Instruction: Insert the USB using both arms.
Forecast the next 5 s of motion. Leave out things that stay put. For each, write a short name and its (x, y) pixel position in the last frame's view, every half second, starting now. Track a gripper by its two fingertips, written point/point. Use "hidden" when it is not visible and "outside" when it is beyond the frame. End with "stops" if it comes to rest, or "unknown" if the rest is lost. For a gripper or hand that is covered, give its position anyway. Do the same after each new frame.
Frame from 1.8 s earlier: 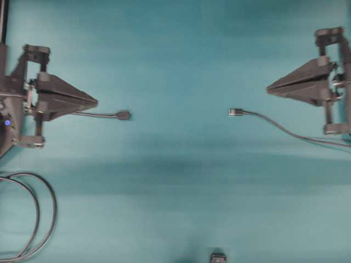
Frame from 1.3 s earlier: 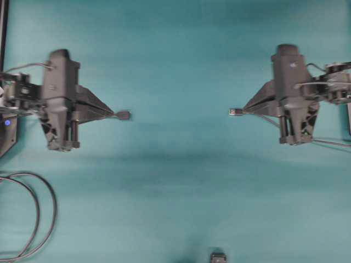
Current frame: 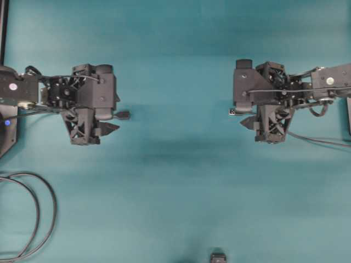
left gripper: (120, 100)/(120, 127) (121, 98)/(121, 124) (121, 98)/(121, 124) (120, 99)/(120, 124) (120, 100)/(119, 124) (119, 101)/(119, 124) (119, 102)/(119, 124) (123, 103)/(123, 123) (123, 106)/(123, 122) (122, 111)/(122, 119) (122, 113)/(122, 119)
right gripper: (240, 100)/(240, 123) (238, 99)/(239, 119) (235, 101)/(235, 120) (239, 103)/(239, 120) (238, 105)/(238, 118) (237, 107)/(238, 117) (237, 109)/(237, 116) stops

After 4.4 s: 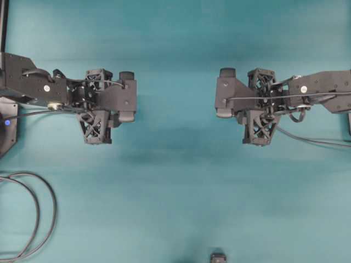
black USB socket: hidden hidden hidden (116, 123) (125, 128) (134, 138) (146, 127) (162, 120) (169, 120) (175, 120) (180, 121)
USB plug with silver tip: hidden hidden hidden (241, 103) (246, 81) (251, 83) (247, 78) (245, 79) (236, 86) (225, 95) (215, 105)
left gripper: (122, 111)/(122, 119) (122, 113)/(122, 119) (120, 116)/(120, 122) (118, 120)/(117, 127) (126, 127)/(124, 133) (134, 138)/(131, 142) (145, 127)/(143, 131) (160, 121)/(158, 124) (168, 120)/(166, 123) (174, 121)/(172, 124) (179, 121)/(177, 125)
right gripper: (237, 109)/(237, 116) (236, 112)/(236, 118) (239, 107)/(239, 113) (242, 100)/(243, 106) (247, 77)/(247, 83) (254, 79)/(252, 83) (252, 73)/(250, 78) (250, 74)/(247, 79) (240, 82)/(239, 87) (229, 91)/(228, 96) (219, 100)/(218, 104)

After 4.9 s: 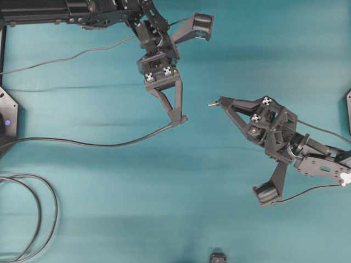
black USB socket: (179, 121) (182, 121) (185, 121) (185, 122) (184, 124) (186, 125) (185, 125) (185, 125) (183, 124) (182, 129) (182, 129)
USB plug with silver tip: (216, 103) (210, 112) (206, 114) (202, 115) (201, 117) (200, 118) (200, 119) (200, 120) (198, 124) (198, 121) (198, 124)
left gripper: (178, 121)/(176, 125) (181, 121)/(179, 125) (183, 121)/(181, 125) (184, 122)/(182, 126) (183, 124)/(181, 128) (185, 125)/(182, 129) (185, 125)/(182, 129) (184, 125)/(182, 129) (182, 124)/(179, 128) (180, 129)/(178, 133) (181, 129)/(179, 132)
right gripper: (220, 99)/(219, 103) (214, 107)/(213, 111) (209, 109)/(209, 113) (206, 110)/(205, 114) (204, 112)/(204, 116) (203, 113)/(202, 118) (202, 113)/(202, 118) (202, 115)/(201, 119) (201, 119)/(201, 124) (201, 116)/(200, 121) (200, 119)/(200, 123)

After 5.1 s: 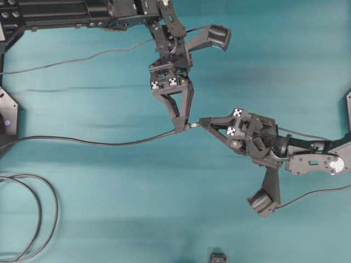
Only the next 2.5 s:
black USB socket: (182, 129) (184, 131) (185, 137) (186, 134) (188, 131) (191, 130)
USB plug with silver tip: (198, 124) (197, 129) (195, 134) (195, 130) (197, 127) (201, 125)
left gripper: (182, 129)/(179, 132) (184, 131)/(181, 134) (187, 137)/(184, 139) (188, 133)/(186, 136) (191, 130)/(188, 133) (195, 129)/(192, 131)
right gripper: (200, 119)/(200, 124) (197, 124)/(197, 129) (194, 129)/(194, 133) (193, 125)/(193, 129) (197, 117)/(198, 126) (202, 108)/(205, 125)

